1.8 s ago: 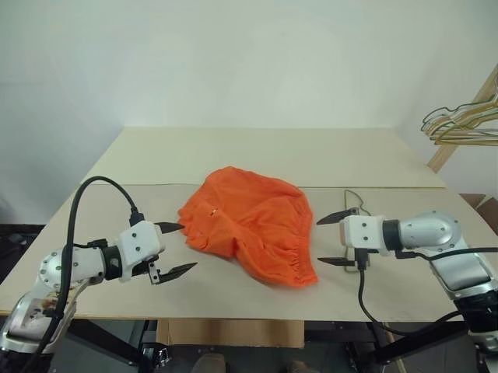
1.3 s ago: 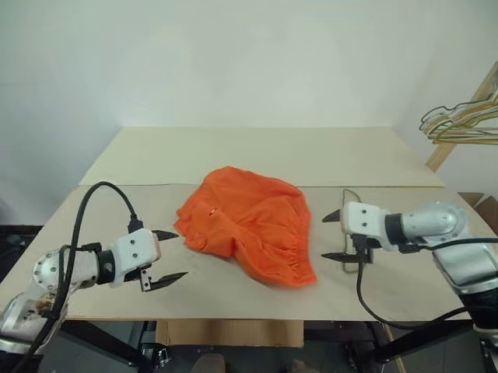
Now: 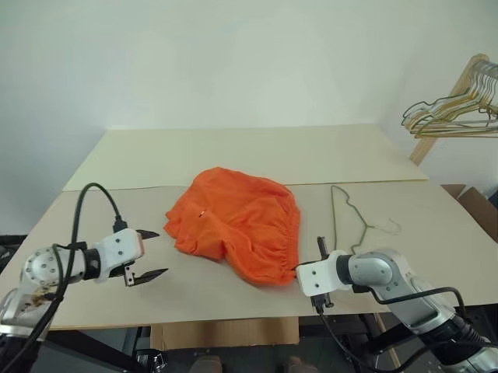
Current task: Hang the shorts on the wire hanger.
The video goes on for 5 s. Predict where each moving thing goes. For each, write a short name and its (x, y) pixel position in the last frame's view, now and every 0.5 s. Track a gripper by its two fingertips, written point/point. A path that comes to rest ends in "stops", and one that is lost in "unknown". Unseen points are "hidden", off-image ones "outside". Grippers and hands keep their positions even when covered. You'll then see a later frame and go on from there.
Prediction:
orange shorts: (237, 225) (237, 225) (238, 225) (230, 228) (217, 232) (217, 233) (216, 232) (216, 231) (213, 226) (211, 221) (223, 157)
left gripper: (160, 235)/(169, 269) (176, 238)/(180, 261) (186, 240)/(187, 251) (178, 249)/(178, 252) (165, 254)/(164, 260) (174, 241)/(173, 253) (170, 234)/(170, 249) (170, 240)/(170, 243) (172, 218)/(172, 222) (174, 197)/(175, 200) (154, 126)/(155, 130)
right gripper: (293, 269)/(294, 273) (291, 268)/(292, 272) (289, 268)/(291, 272) (288, 267)/(290, 271) (283, 264)/(285, 269) (277, 260)/(279, 267) (278, 259)/(280, 266) (278, 259)/(279, 266) (276, 235)/(277, 241) (275, 212)/(275, 217) (299, 137)/(299, 141)

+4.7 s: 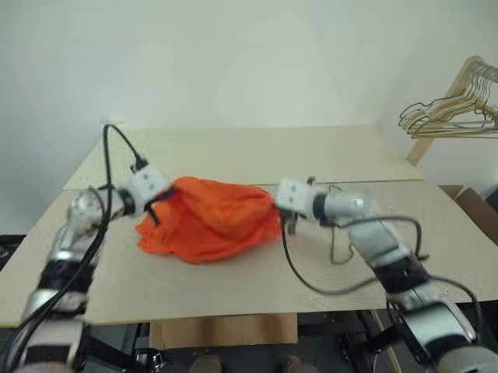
orange shorts: (210, 219) (231, 116) (232, 182) (225, 221) (222, 242) (221, 247) (223, 247) (217, 250) stops
green wire hanger: (350, 225) (340, 220) (333, 219) (332, 219) (333, 219) (331, 219) (335, 218) (326, 218) (324, 218) (322, 204) (301, 150)
left gripper: (175, 188)/(176, 191) (141, 84)/(141, 89) (148, 203)/(148, 206) (146, 273)/(146, 278) (149, 308)/(148, 319) (110, 284)/(108, 329) (164, 204)/(177, 248) (187, 212)/(200, 257) (190, 216)/(201, 260) (195, 201)/(208, 240) (223, 171)/(240, 181)
right gripper: (274, 203)/(275, 207) (315, 93)/(316, 97) (293, 188)/(293, 194) (292, 240)/(295, 248) (300, 255)/(304, 264) (319, 228)/(324, 263) (324, 207)/(303, 220) (324, 219)/(307, 227) (314, 227)/(310, 230) (313, 219)/(311, 222) (301, 183)/(299, 186)

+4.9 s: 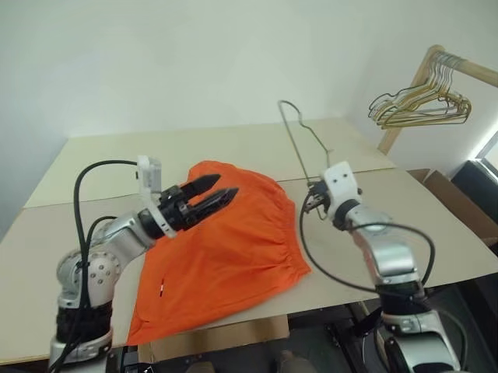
green wire hanger: (313, 157) (254, 124) (245, 134) (247, 138) (221, 124) (201, 109) (201, 110) (202, 113) (202, 118) (258, 129) (296, 183)
left gripper: (220, 176)/(239, 188) (232, 155)/(242, 152) (233, 141)/(244, 139) (238, 145)/(241, 145) (212, 131)/(215, 132) (190, 119)/(192, 122) (187, 123)/(190, 126) (188, 127)/(191, 130) (188, 132)/(191, 137) (217, 194)/(227, 222) (221, 212)/(226, 245)
right gripper: (310, 185)/(308, 188) (265, 174)/(263, 177) (259, 180)/(257, 183) (260, 181)/(258, 184) (282, 169)/(269, 187) (285, 177)/(277, 195) (267, 199)/(268, 214) (259, 201)/(263, 217) (254, 208)/(254, 211) (279, 204)/(278, 207) (314, 246)/(313, 249)

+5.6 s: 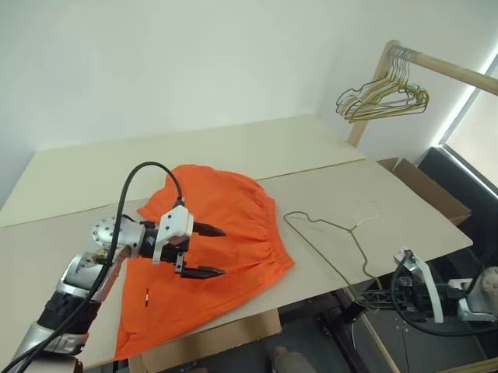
orange shorts: (204, 254) (209, 252) (211, 251) (212, 250) (223, 239) (217, 235) (209, 242) (200, 250) (197, 253) stops
green wire hanger: (342, 247) (316, 239) (302, 232) (296, 219) (298, 198) (278, 179) (258, 185) (237, 191) (232, 193) (231, 192) (230, 185)
left gripper: (226, 235)/(226, 272) (223, 244)/(224, 282) (223, 243)/(224, 281) (226, 245)/(227, 283) (227, 246)/(229, 284) (216, 197)/(221, 236) (212, 182)/(210, 219) (208, 168)/(200, 201) (197, 179)/(198, 195) (195, 186)/(196, 191) (193, 181)/(195, 185)
right gripper: (356, 297)/(356, 300) (333, 288)/(332, 291) (315, 274)/(315, 277) (303, 257)/(303, 260) (303, 239)/(303, 242) (297, 225)/(297, 228) (287, 224)/(287, 227) (277, 223)/(277, 226) (275, 222)/(275, 225) (275, 218)/(274, 222) (271, 218)/(269, 226)

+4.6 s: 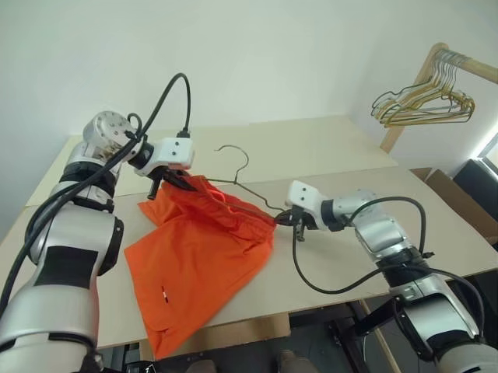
orange shorts: (195, 253) (195, 251) (195, 249) (194, 247) (198, 247) (210, 249) (224, 246) (242, 237) (249, 236) (253, 237) (259, 236)
green wire hanger: (230, 192) (230, 183) (229, 173) (228, 167) (222, 170) (212, 181) (216, 182) (233, 177) (238, 177) (242, 178) (249, 178)
left gripper: (195, 186)/(196, 190) (193, 179)/(195, 183) (191, 171)/(193, 175) (190, 165)/(191, 170) (184, 166)/(186, 171) (175, 170)/(176, 175) (179, 172)/(179, 176) (195, 172)/(195, 176) (204, 172)/(203, 177) (209, 174)/(208, 180) (213, 174)/(212, 181)
right gripper: (275, 218)/(274, 221) (270, 219)/(268, 227) (263, 223)/(259, 230) (259, 227)/(255, 232) (264, 223)/(263, 226) (279, 219)/(278, 222) (284, 211)/(283, 214) (282, 192)/(281, 196) (285, 184)/(284, 189) (287, 184)/(285, 202) (289, 183)/(286, 207)

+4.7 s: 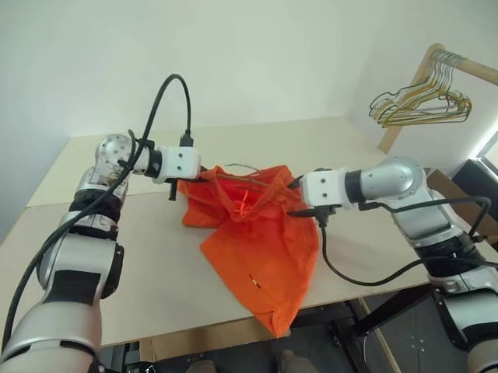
orange shorts: (254, 237) (262, 235) (265, 234) (274, 231) (284, 224) (327, 203) (363, 180) (378, 176) (388, 176) (402, 182) (405, 183)
green wire hanger: (244, 179) (252, 178) (258, 176) (275, 170) (307, 159) (372, 141) (420, 115) (436, 111) (447, 114) (460, 122) (469, 127)
left gripper: (209, 175)/(209, 181) (215, 173)/(215, 180) (221, 167)/(220, 178) (216, 136)/(221, 163) (212, 89)/(228, 127) (222, 99)/(239, 137) (218, 124)/(236, 161) (218, 137)/(236, 173) (219, 147)/(237, 182) (222, 158)/(239, 193) (230, 165)/(245, 201)
right gripper: (287, 186)/(286, 214) (290, 182)/(285, 203) (291, 184)/(287, 193) (305, 187)/(304, 191) (327, 185)/(326, 189) (376, 169)/(376, 174) (397, 134)/(397, 139) (406, 131)/(406, 136) (414, 136)/(414, 141) (430, 144)/(430, 149) (444, 149)/(444, 154)

